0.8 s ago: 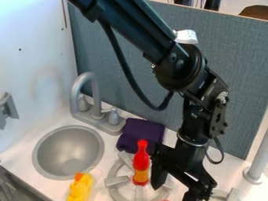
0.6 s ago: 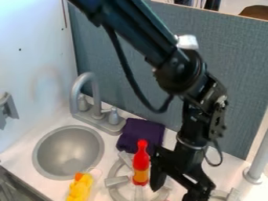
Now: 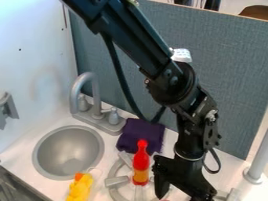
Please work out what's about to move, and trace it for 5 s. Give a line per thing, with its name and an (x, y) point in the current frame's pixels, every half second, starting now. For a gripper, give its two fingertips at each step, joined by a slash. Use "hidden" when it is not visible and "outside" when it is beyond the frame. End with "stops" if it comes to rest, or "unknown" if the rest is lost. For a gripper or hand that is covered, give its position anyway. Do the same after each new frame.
small red cup: (165, 199) (165, 199) (165, 199) (165, 199) (165, 199) hidden (162, 199) (190, 197) (220, 196) (233, 197) (231, 198)

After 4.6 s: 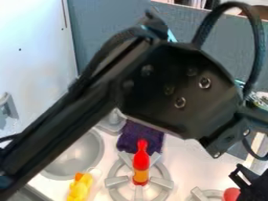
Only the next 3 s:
small red cup: (233, 198) (231, 198) (228, 199) stops
black robot gripper: outside outside outside (201, 183)/(234, 195) (167, 156)/(196, 167) (133, 129)/(157, 139) (113, 113)/(134, 122)

